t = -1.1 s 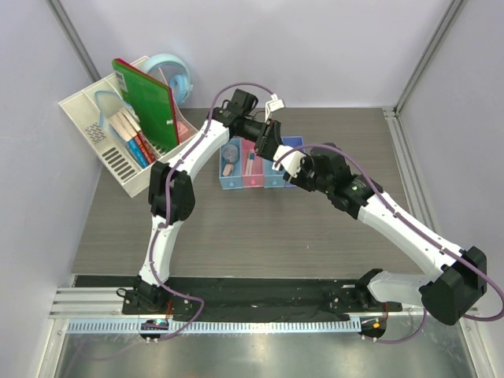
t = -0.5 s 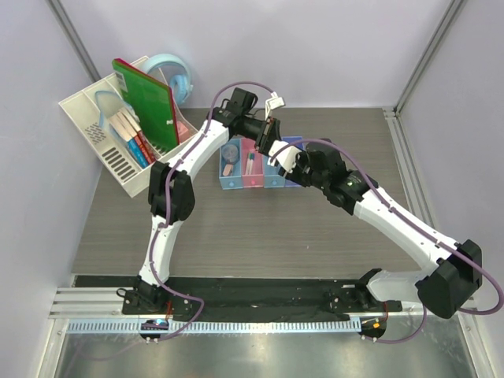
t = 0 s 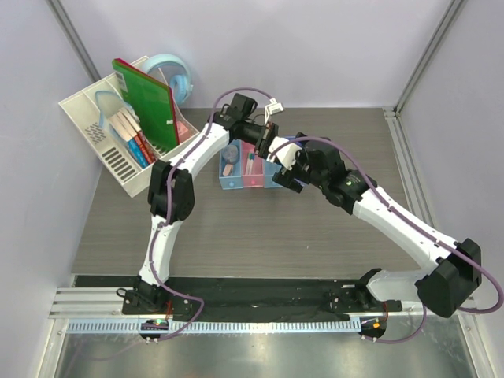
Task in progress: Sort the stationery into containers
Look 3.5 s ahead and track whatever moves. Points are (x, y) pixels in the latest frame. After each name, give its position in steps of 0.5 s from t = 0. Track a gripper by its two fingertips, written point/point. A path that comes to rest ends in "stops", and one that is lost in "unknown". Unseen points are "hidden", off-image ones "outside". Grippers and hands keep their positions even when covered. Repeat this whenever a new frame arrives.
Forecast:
robot's left gripper: (288, 163)/(287, 164) (274, 149)/(276, 151) (268, 166)/(272, 169) (271, 166)/(275, 170) (274, 165)/(280, 172) (273, 160)/(281, 171) (261, 135)/(277, 153) (183, 158)/(208, 170)
robot's right gripper: (287, 174)/(302, 148) (304, 159)/(326, 135) (315, 166)/(337, 145) (316, 167)/(338, 147) (316, 170)/(337, 149) (316, 170)/(337, 149) (315, 171)/(337, 151) (340, 171)/(369, 156)

